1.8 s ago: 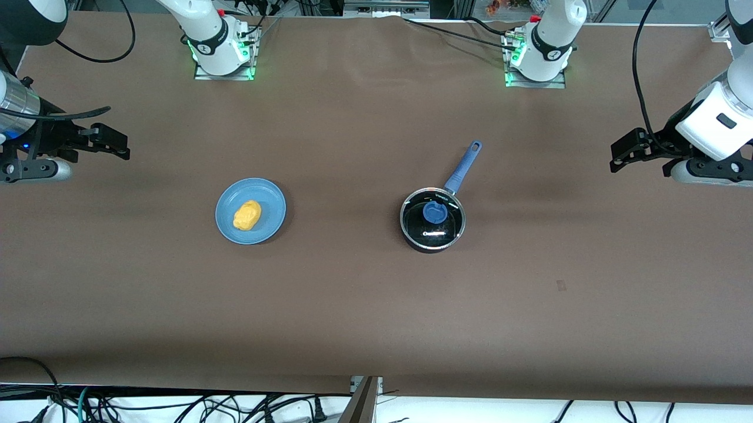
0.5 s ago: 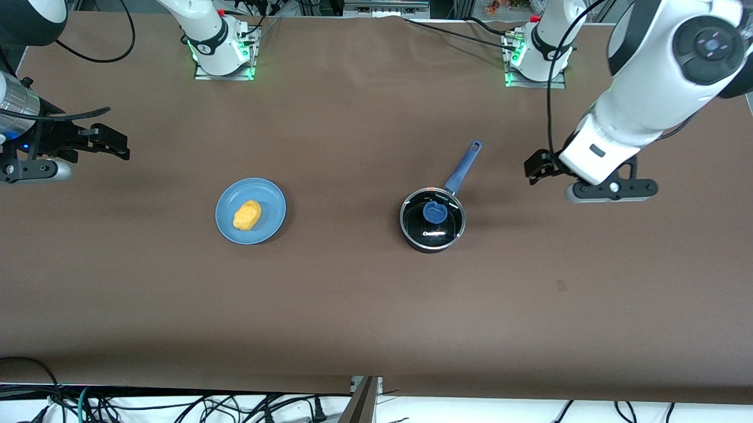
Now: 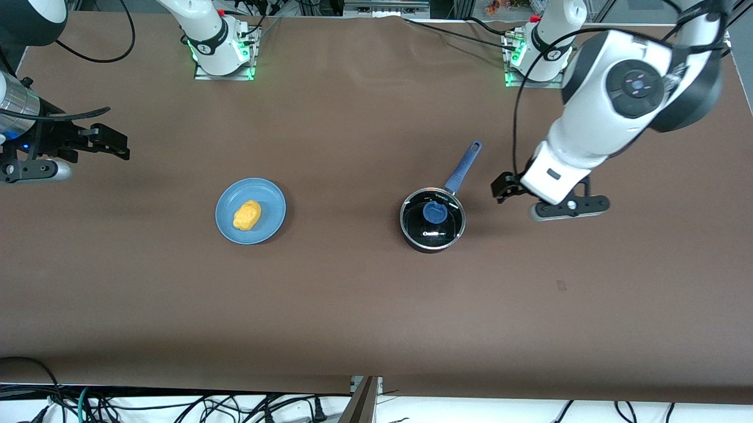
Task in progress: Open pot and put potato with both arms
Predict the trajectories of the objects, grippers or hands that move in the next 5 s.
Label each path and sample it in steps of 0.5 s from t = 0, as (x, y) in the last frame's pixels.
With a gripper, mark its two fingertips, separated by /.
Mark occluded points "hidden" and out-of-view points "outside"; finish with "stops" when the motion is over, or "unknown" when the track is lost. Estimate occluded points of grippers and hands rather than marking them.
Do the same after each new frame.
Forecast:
robot's left gripper: (498, 200)/(539, 195) (461, 210)/(497, 202) (438, 220)/(469, 207) (434, 226)/(462, 209) (427, 222)/(453, 204) (422, 220)/(448, 201) (421, 223)/(445, 203) (423, 224)/(447, 204) (424, 224)/(445, 205) stops
robot's right gripper: (79, 158)/(126, 155) (85, 160)/(131, 158) (123, 181)/(164, 177) (162, 204)/(199, 204) (211, 213)/(245, 219) (226, 211)/(257, 218) (230, 207)/(259, 219) (234, 208)/(261, 221) (235, 208)/(262, 220) (241, 210)/(258, 218) (240, 211)/(257, 219)

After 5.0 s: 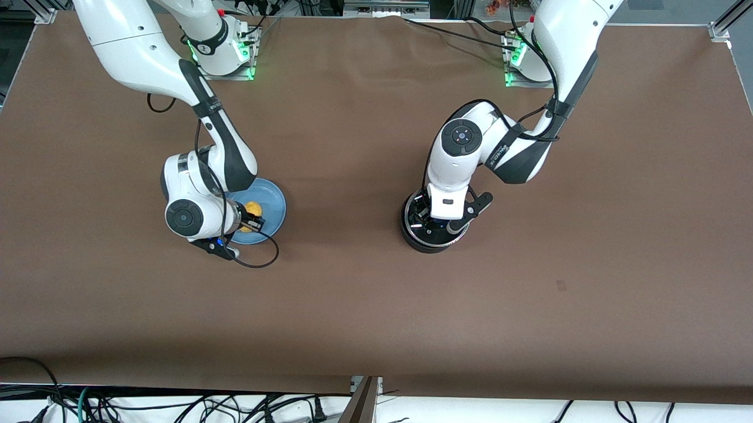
yellow potato: (248, 217) (244, 220) (267, 219) (324, 212) (381, 206) (406, 212) (430, 218) (436, 221) stops
glass lid with blue knob: (438, 215) (438, 221) (458, 229) (504, 238) (549, 248) (564, 248) (577, 248) (573, 241) (568, 234) (564, 234) (560, 235)
robot's left gripper: (426, 222)/(442, 209) (427, 227)/(442, 214) (433, 236)/(448, 223) (479, 244)/(497, 232) (539, 252)/(560, 243) (564, 251)/(586, 245) (568, 249)/(587, 245) (563, 240)/(582, 236) (559, 235)/(577, 232) (555, 235)/(574, 232) (554, 237)/(580, 234)
robot's right gripper: (240, 211)/(257, 219) (234, 215)/(252, 222) (241, 218)/(260, 224) (295, 207)/(316, 211) (375, 199)/(395, 202) (412, 202)/(431, 205) (425, 212)/(442, 215) (427, 213)/(446, 216) (415, 205)/(444, 211) (357, 201)/(392, 202) (266, 205)/(305, 201)

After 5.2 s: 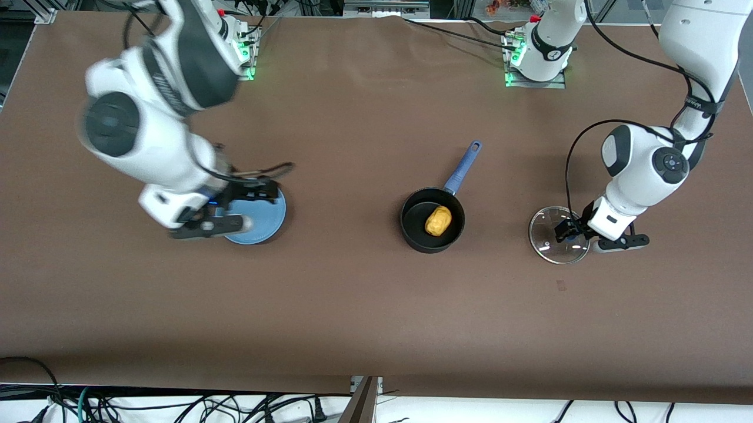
robot's left gripper: (559, 240)/(586, 237) (583, 235)/(613, 230) (615, 224)/(653, 218) (630, 215)/(671, 208) (631, 204)/(674, 198) (627, 199)/(672, 194) (610, 183)/(659, 180) (613, 174)/(658, 171) (620, 176)/(667, 176) (617, 185)/(663, 185) (619, 186)/(665, 187)
robot's right gripper: (227, 205)/(268, 199) (121, 186)/(169, 182) (68, 161)/(117, 161) stops

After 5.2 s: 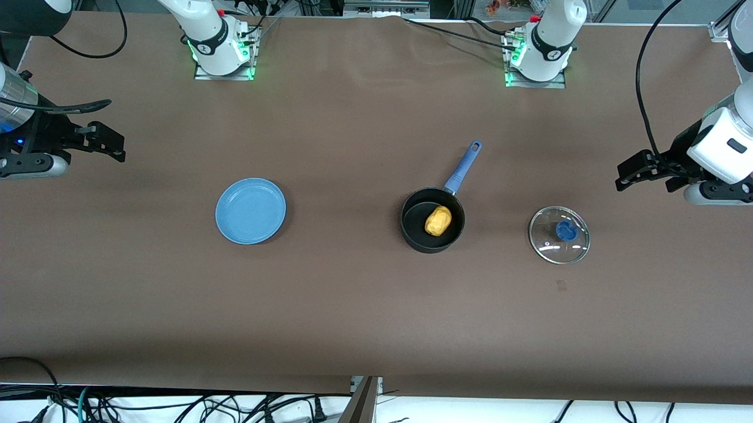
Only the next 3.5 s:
robot's left gripper: (619, 186)/(665, 187) (619, 186)/(665, 187) (619, 187)/(665, 187) (616, 189)/(662, 189) (615, 189)/(661, 190) (613, 190)/(660, 191) (610, 198)/(656, 199) (608, 205)/(654, 206)

